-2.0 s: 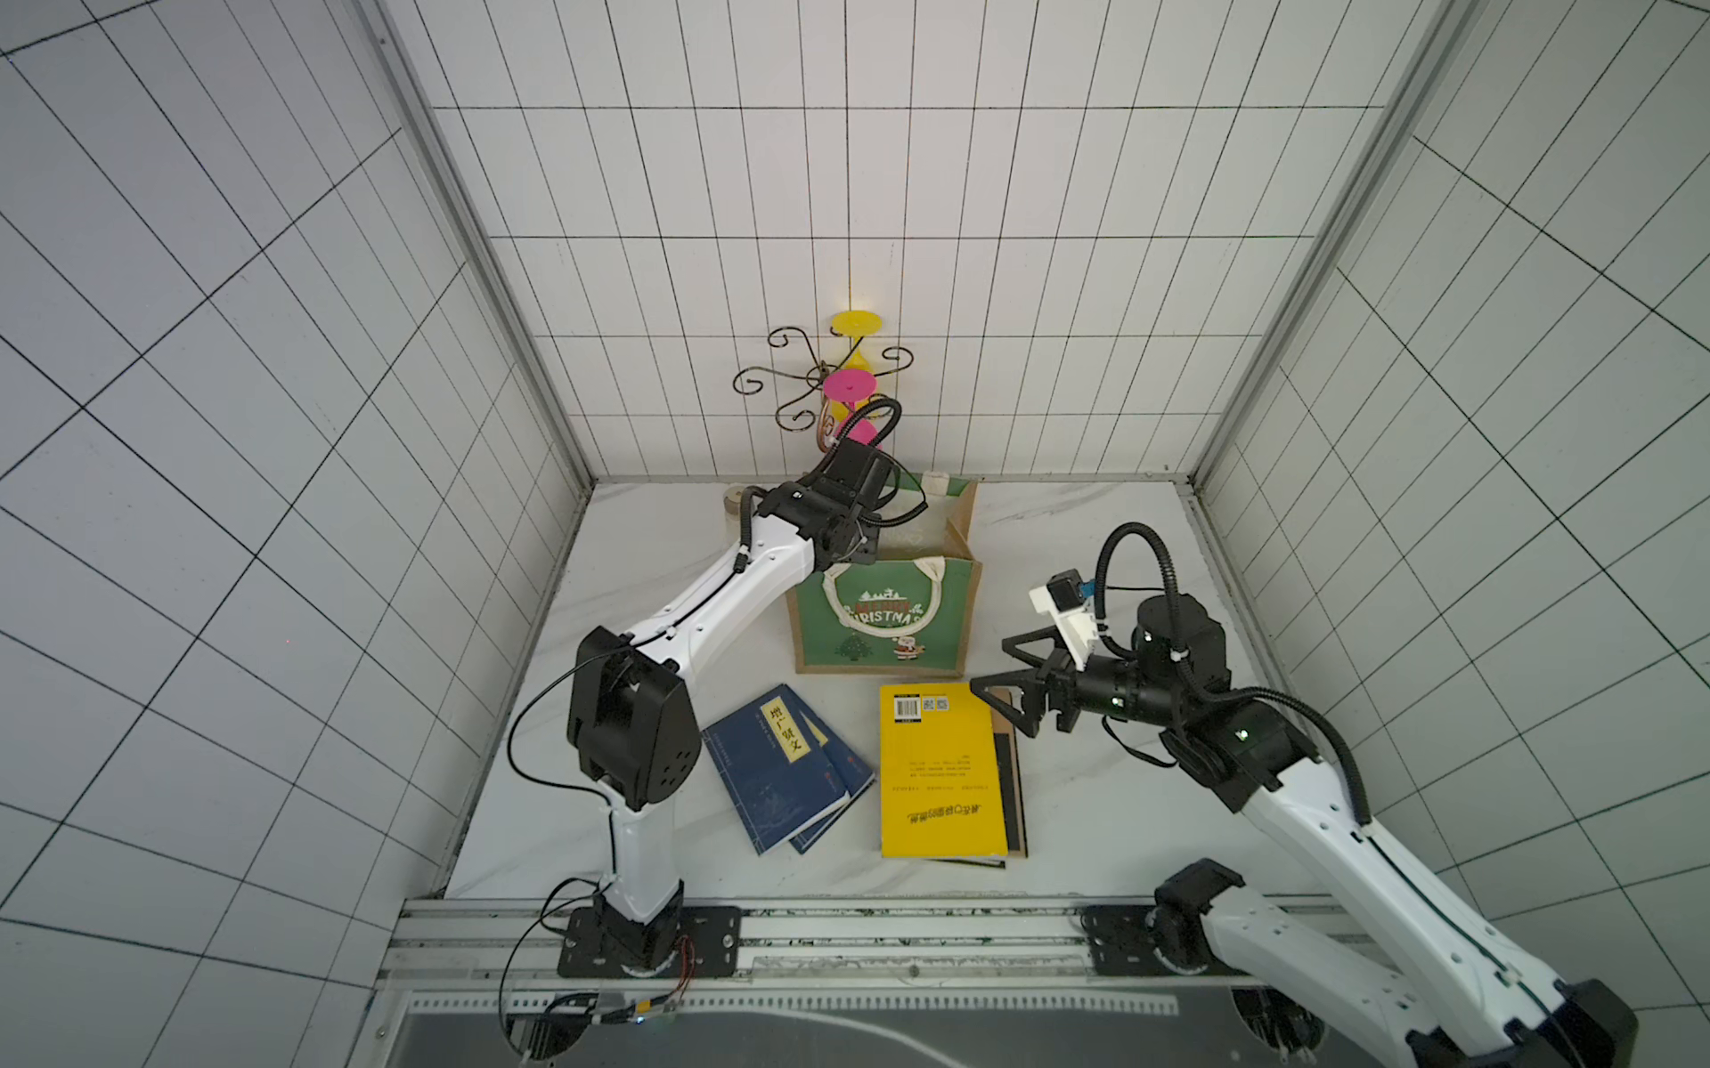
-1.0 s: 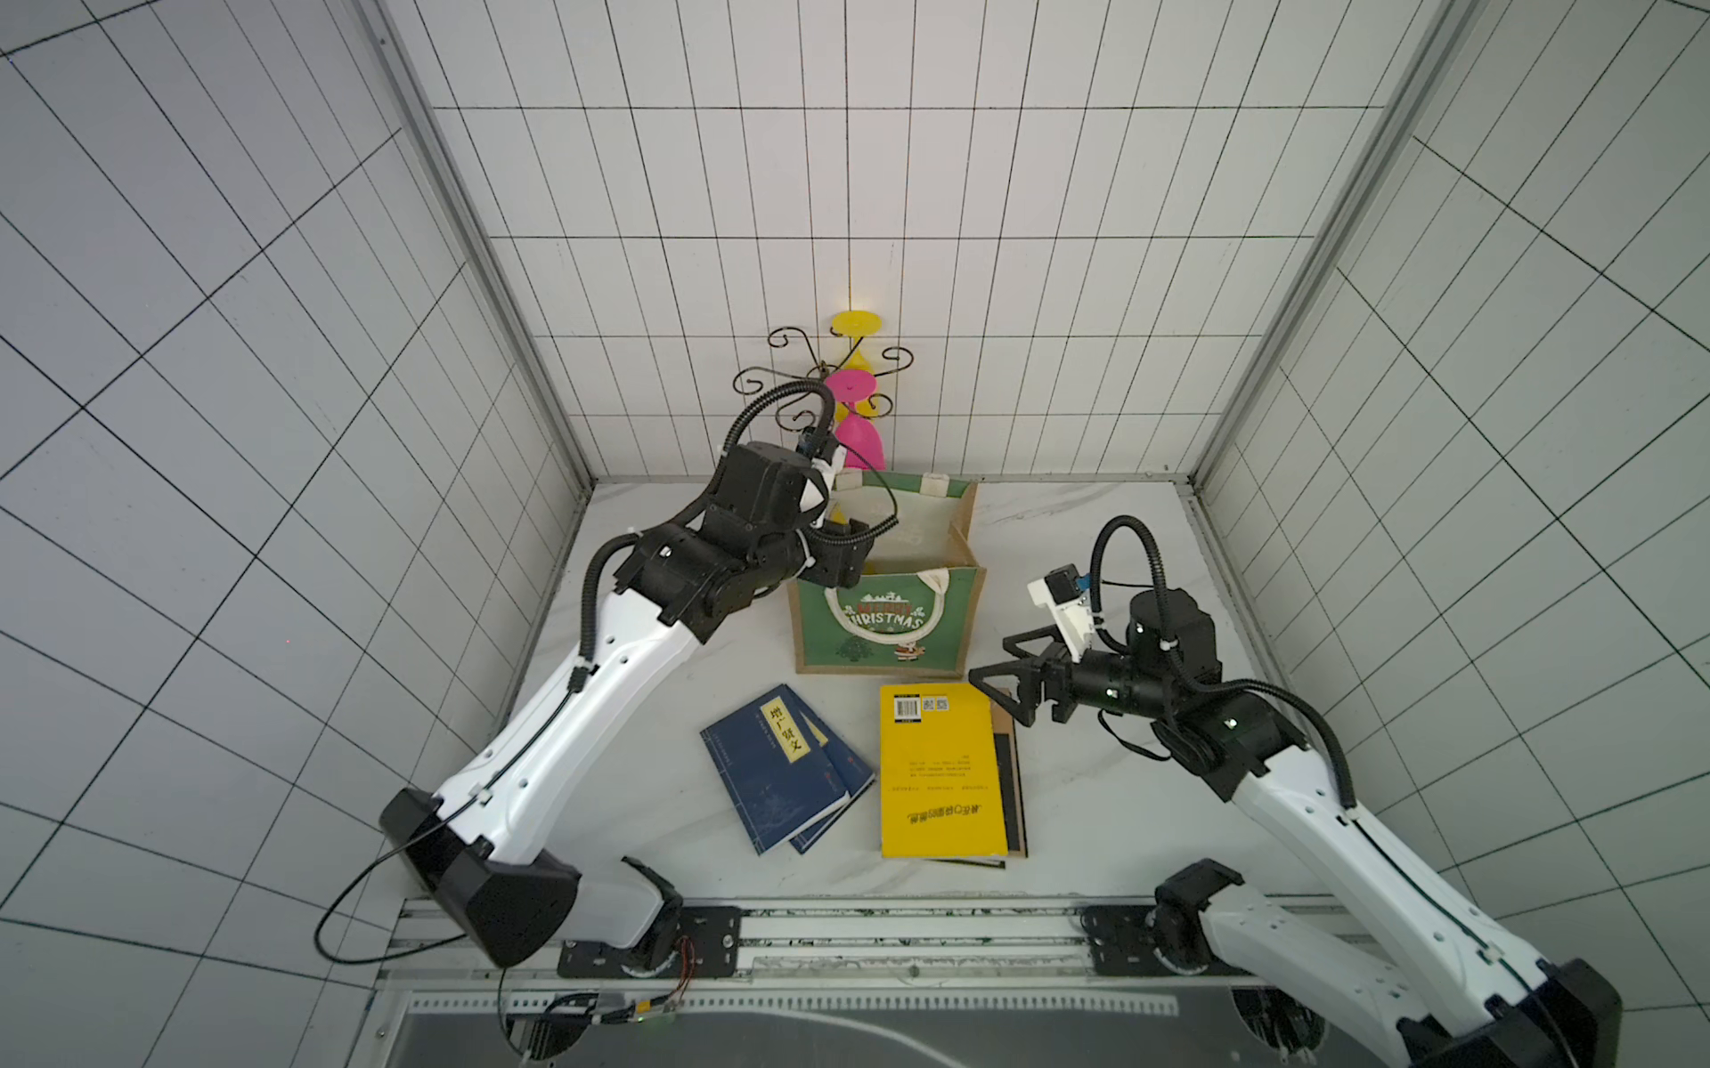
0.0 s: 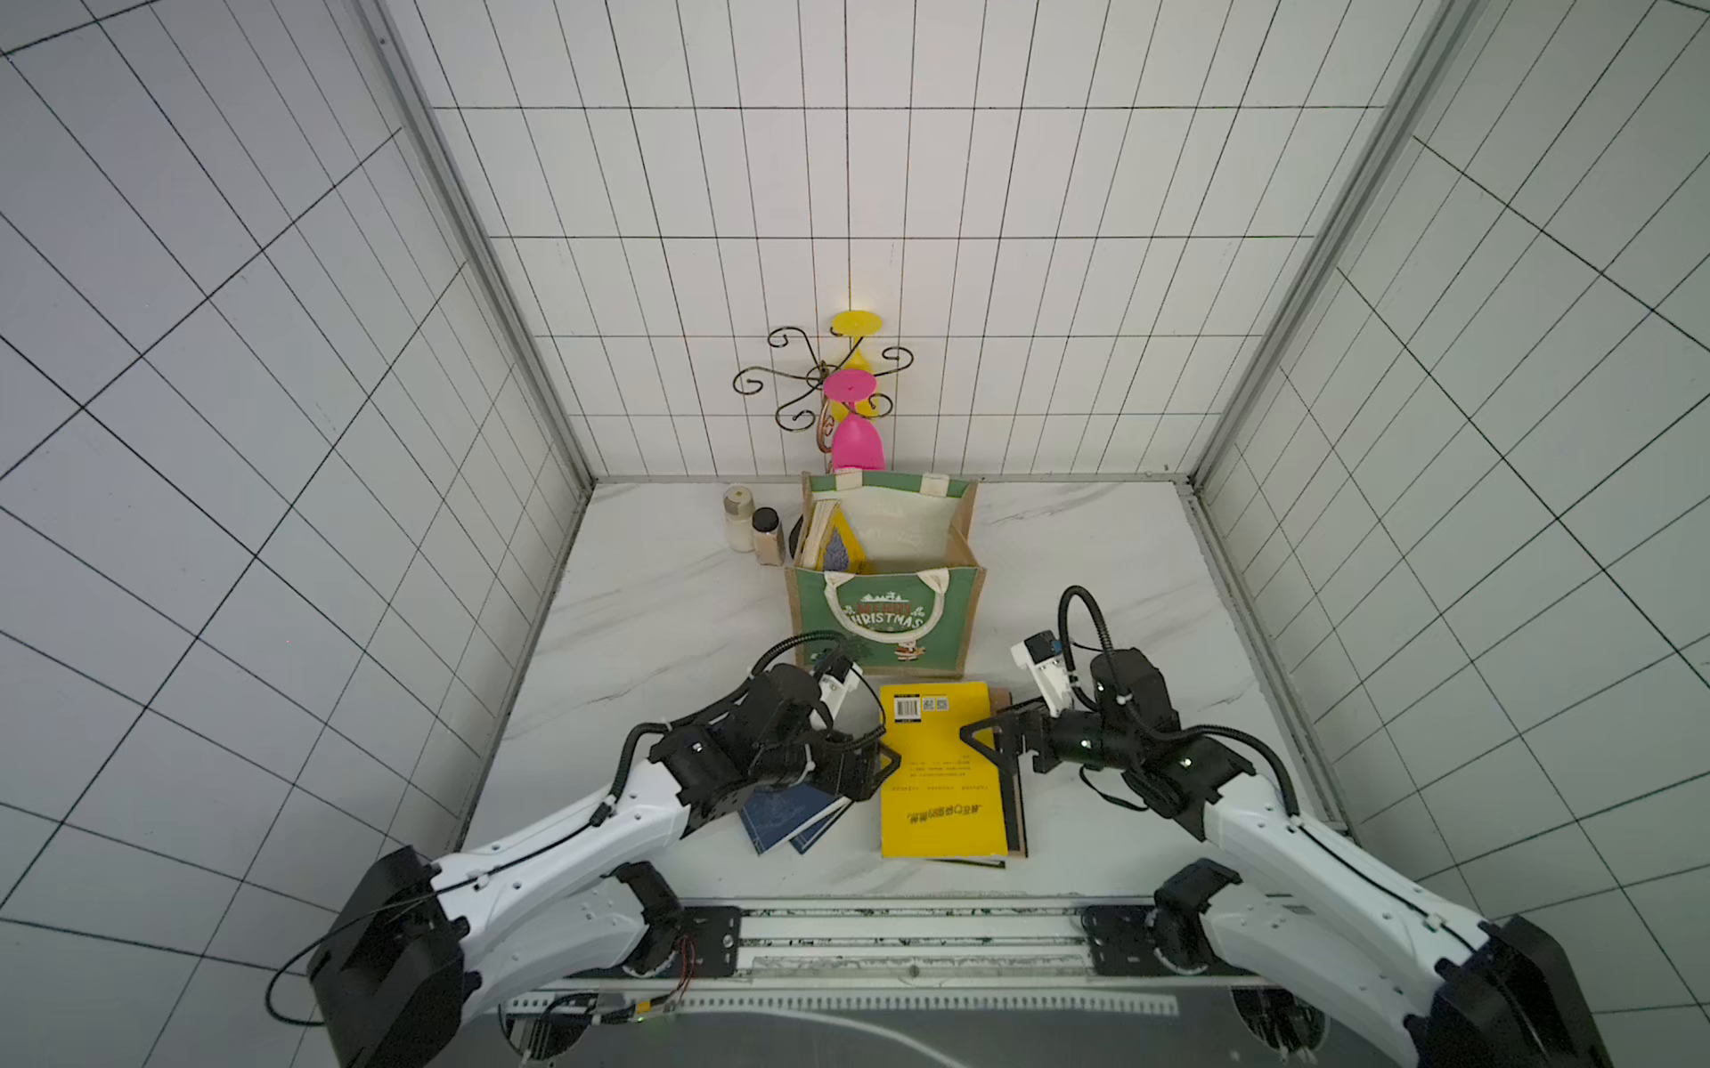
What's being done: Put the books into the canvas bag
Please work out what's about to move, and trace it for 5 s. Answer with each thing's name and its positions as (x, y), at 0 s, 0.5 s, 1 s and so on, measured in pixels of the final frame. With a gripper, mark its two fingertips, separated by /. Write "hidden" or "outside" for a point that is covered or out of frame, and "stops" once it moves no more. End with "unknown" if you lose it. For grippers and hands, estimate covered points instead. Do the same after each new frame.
yellow book: (940, 769) (932, 772) (924, 774) (922, 780) (915, 776) (911, 763) (909, 769) (913, 769) (917, 778) (921, 794) (930, 816)
robot's left gripper: (843, 741)/(897, 761) (866, 769)/(912, 784) (871, 756)/(895, 761) (880, 749)/(886, 750) (879, 744)/(883, 747) (879, 734)/(882, 737) (875, 746)/(878, 750) (874, 739)/(877, 744) (871, 730)/(879, 740) (873, 726)/(893, 746) (874, 774)/(890, 791)
robot's right gripper: (961, 733)/(996, 717) (940, 743)/(974, 725) (930, 747)/(961, 726) (927, 752)/(957, 729) (932, 753)/(957, 728) (933, 766)/(939, 731) (923, 765)/(931, 733) (930, 769)/(925, 729) (939, 754)/(937, 747) (939, 787)/(938, 780) (942, 803)/(943, 798)

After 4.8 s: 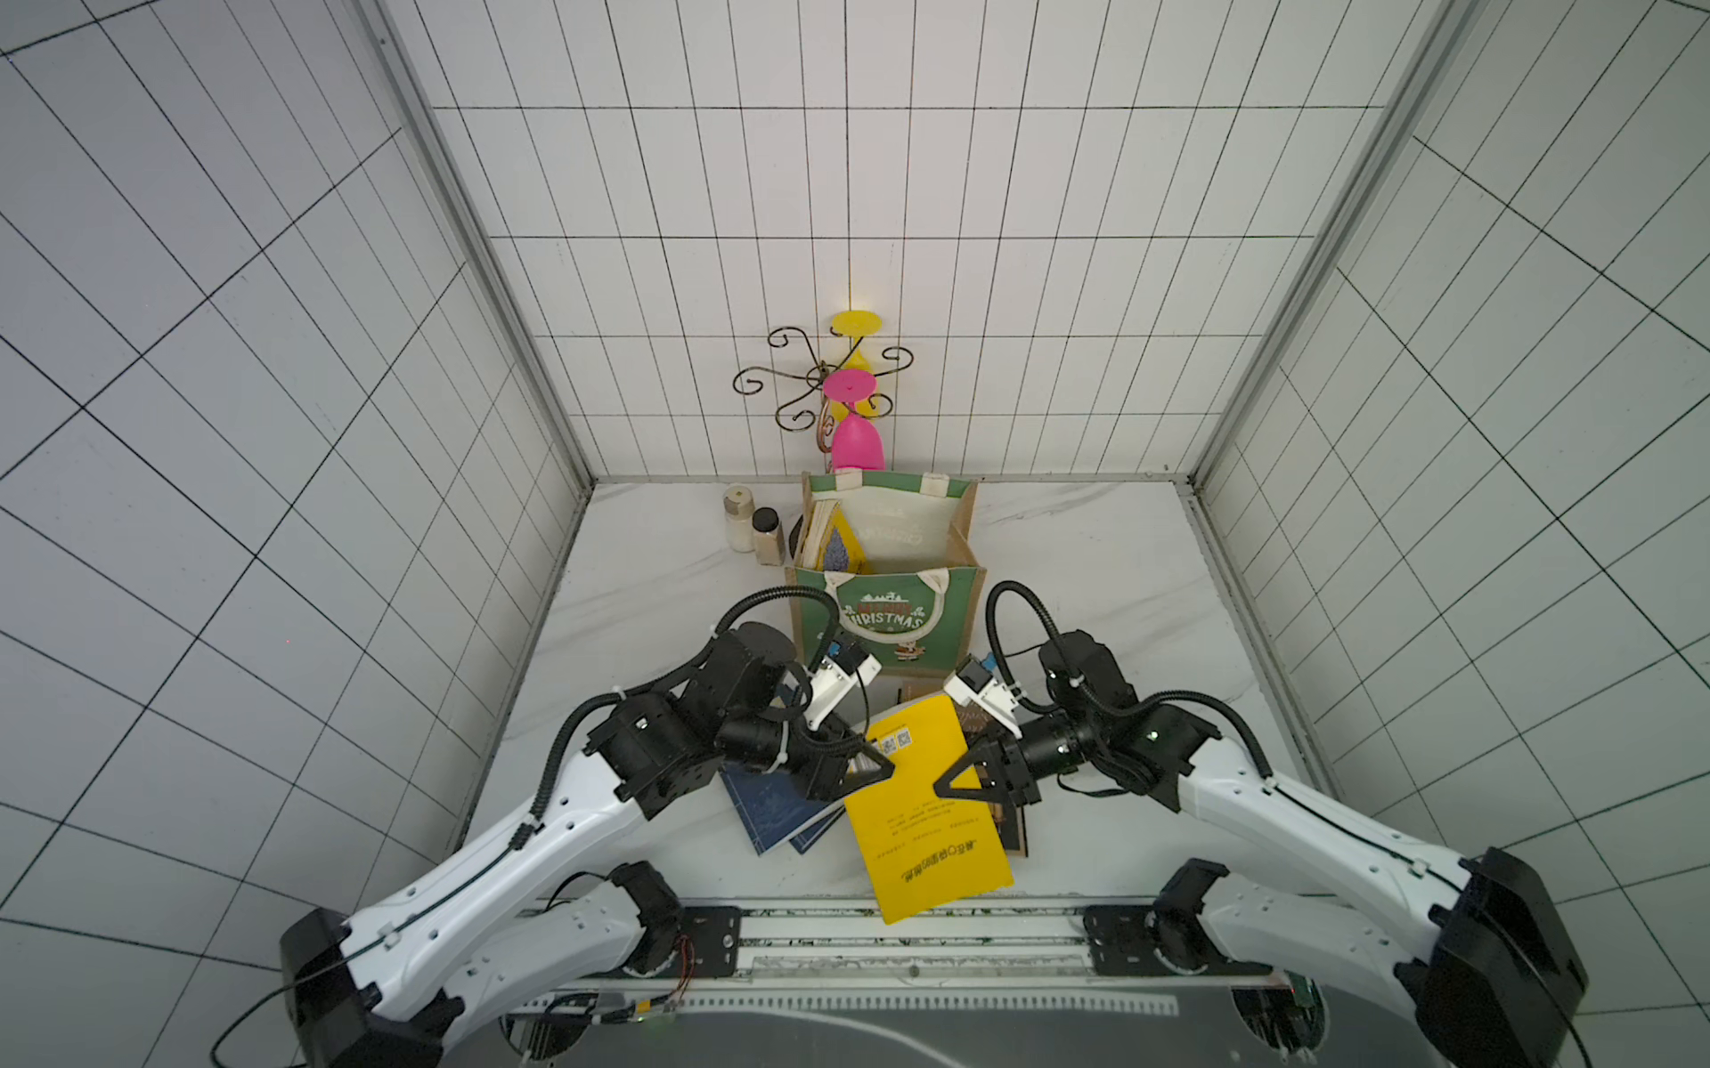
yellow book: (924, 806) (938, 830) (934, 847) (932, 856) (930, 802) (928, 661) (922, 467) (863, 454) (842, 511) (841, 537) (846, 551)
robot's left gripper: (873, 751)/(892, 771) (873, 779)/(897, 805) (896, 779)/(906, 792) (906, 777)/(914, 789) (913, 762)/(917, 769) (908, 619)/(915, 626) (885, 430)/(893, 432) (836, 420)/(845, 422) (831, 472)/(840, 474) (849, 500)/(857, 503) (854, 511)/(862, 514)
robot's right gripper: (935, 789)/(935, 784) (948, 815)/(949, 809) (947, 833)/(947, 826) (947, 837)/(947, 830) (938, 815)/(944, 779) (966, 691)/(1008, 649) (981, 642)/(1036, 610) (988, 636)/(1044, 606) (983, 635)/(1036, 605) stops

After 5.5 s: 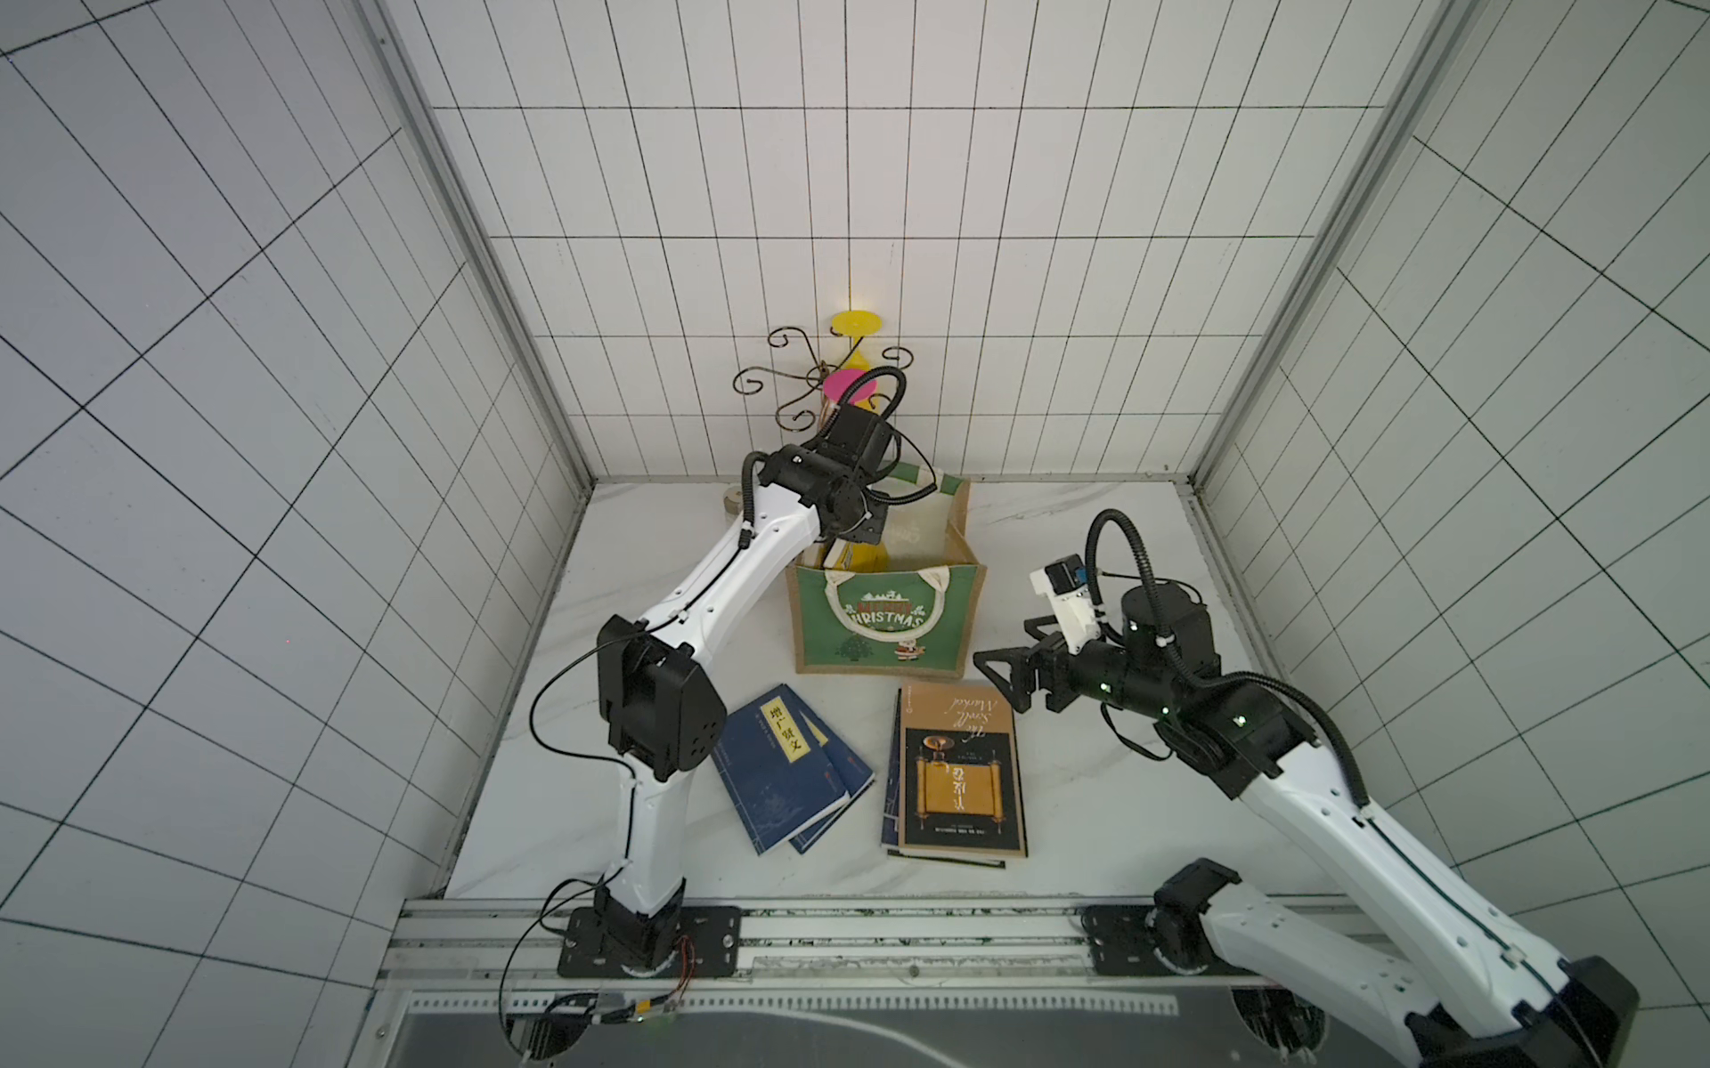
robot's left gripper: (851, 519)/(858, 521) (845, 514)/(861, 518) (838, 494)/(873, 503) (840, 556)/(902, 581) (847, 608)/(907, 640) (843, 619)/(904, 650) (828, 627)/(889, 656) stops
robot's right gripper: (977, 657)/(1025, 627) (976, 659)/(1023, 628) (974, 663)/(1022, 634) (987, 671)/(1042, 655) (989, 681)/(1045, 669) (990, 685)/(1045, 672) (982, 692)/(1037, 677) (977, 698)/(1032, 680) (973, 703)/(1027, 684) stops

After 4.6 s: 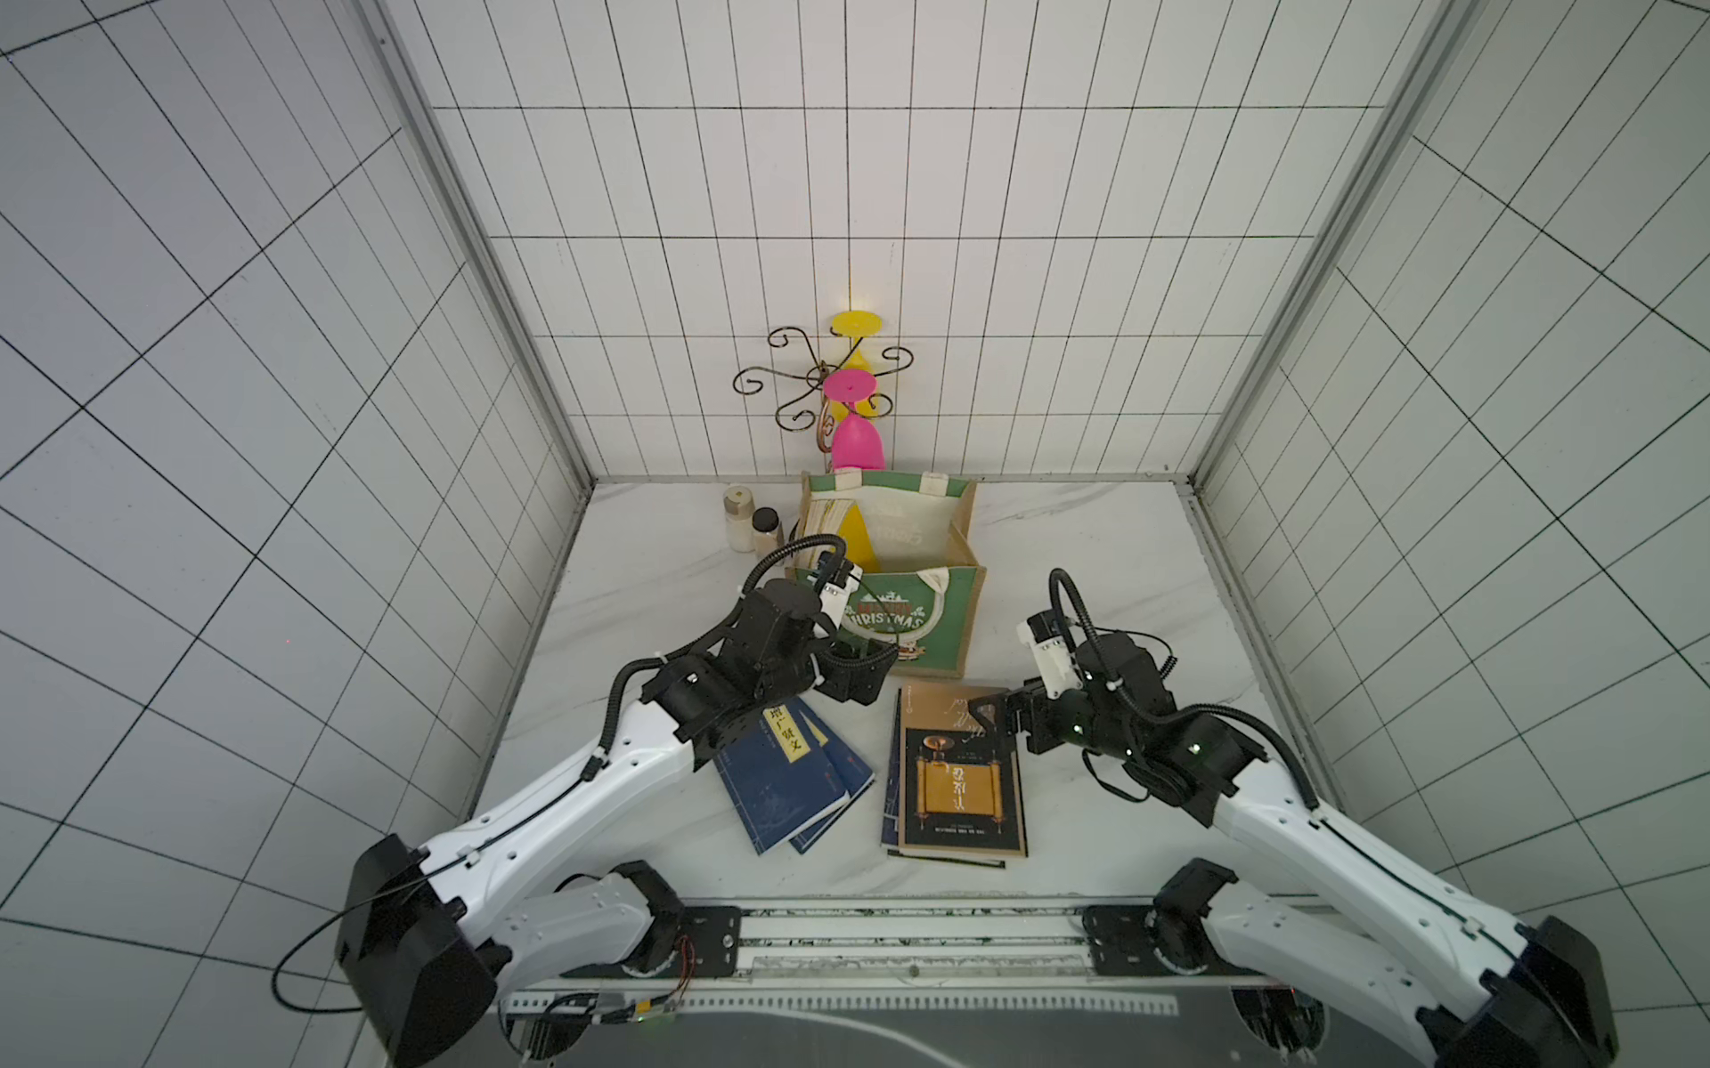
robot's left gripper: (832, 626)/(894, 651) (830, 628)/(891, 656) (828, 632)/(889, 660) (823, 633)/(885, 661) (816, 645)/(878, 669) (838, 692)/(899, 717) (857, 711)/(915, 739) (864, 720)/(920, 749) stops
robot's right gripper: (970, 706)/(1023, 687) (968, 709)/(1021, 689) (963, 715)/(1016, 694) (959, 721)/(1011, 698) (957, 723)/(1009, 700) (956, 732)/(1009, 711) (964, 735)/(1018, 717) (969, 730)/(1022, 711) (968, 746)/(1020, 732) stops

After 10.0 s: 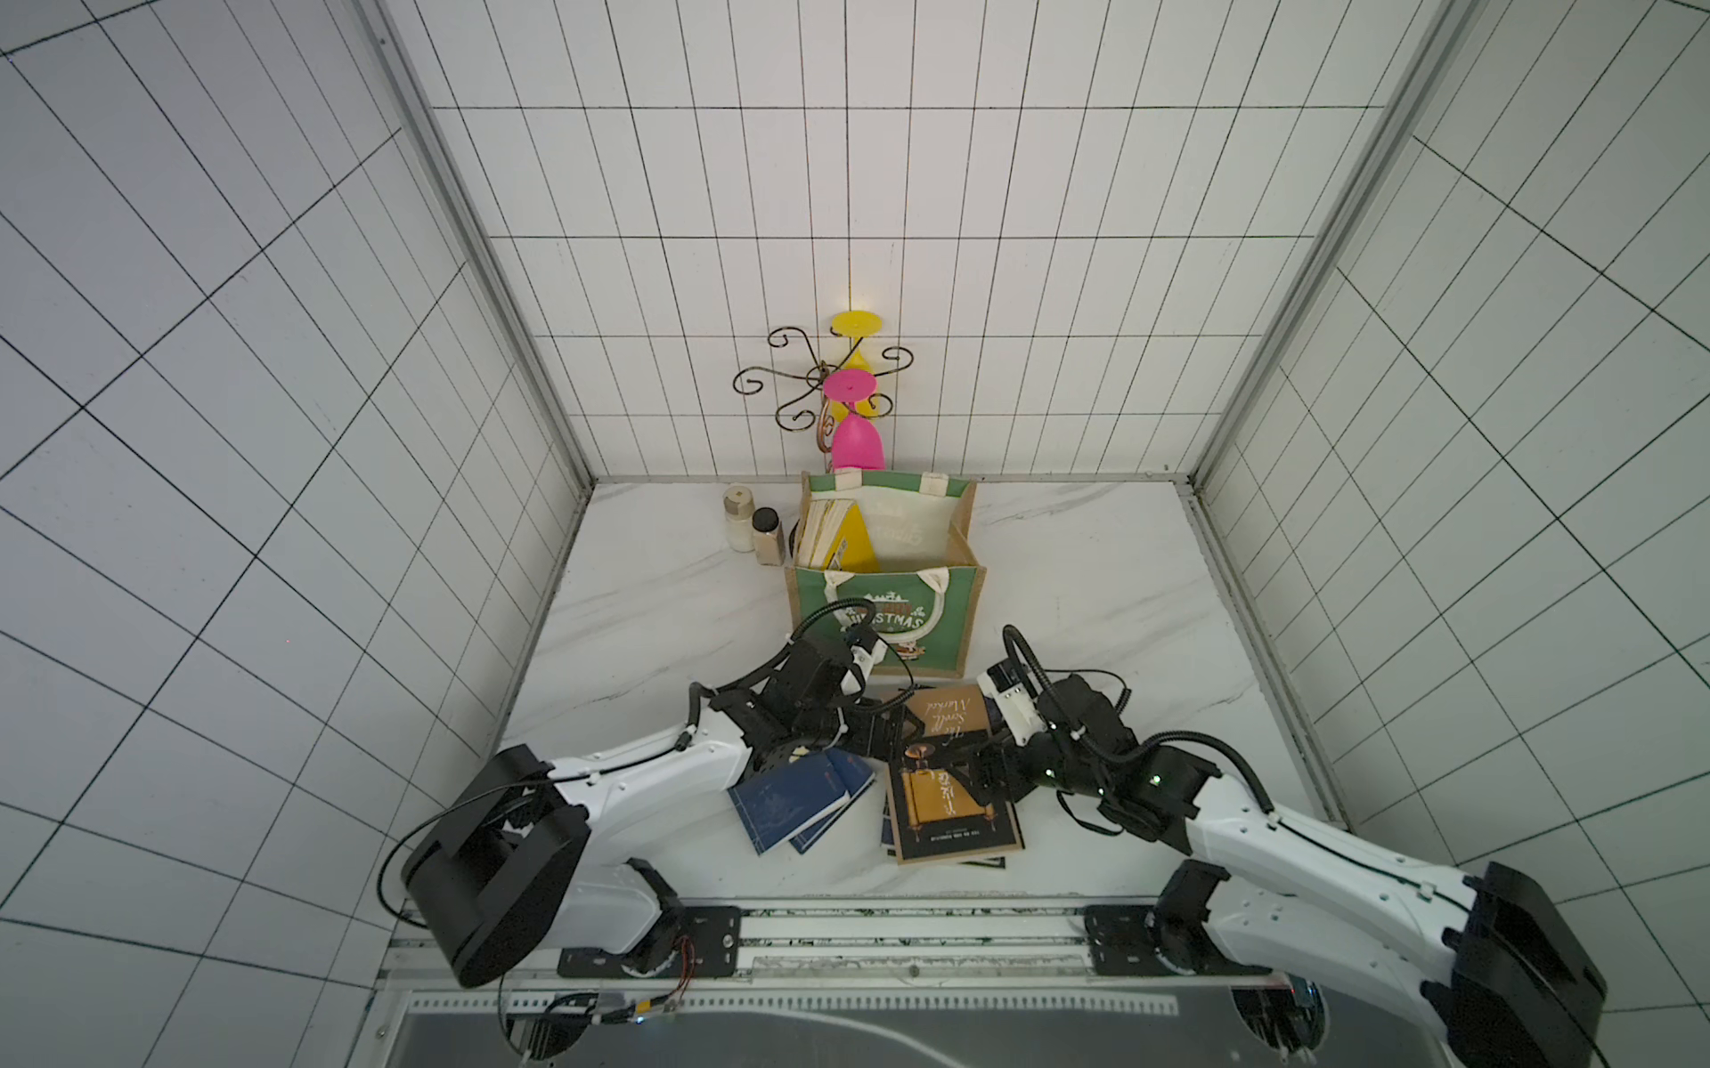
tan and black book: (943, 769) (928, 772) (917, 773) (913, 771) (908, 768) (907, 771) (913, 787) (939, 853) (956, 858) (952, 757) (949, 566)
robot's left gripper: (868, 714)/(920, 729) (859, 713)/(912, 725) (851, 723)/(901, 728) (867, 721)/(892, 721) (878, 714)/(882, 714) (875, 709)/(879, 712) (877, 701)/(904, 726) (894, 751)/(926, 802) (915, 803)/(917, 806) (919, 735)/(923, 741) (896, 552)/(902, 557)
robot's right gripper: (943, 762)/(990, 732) (929, 768)/(972, 736) (920, 766)/(962, 733) (918, 765)/(959, 732) (918, 749)/(953, 717) (929, 743)/(941, 717) (931, 756)/(930, 750) (946, 807)/(945, 802) (960, 825)/(958, 820) (968, 800)/(962, 756) (1001, 696)/(1039, 645)

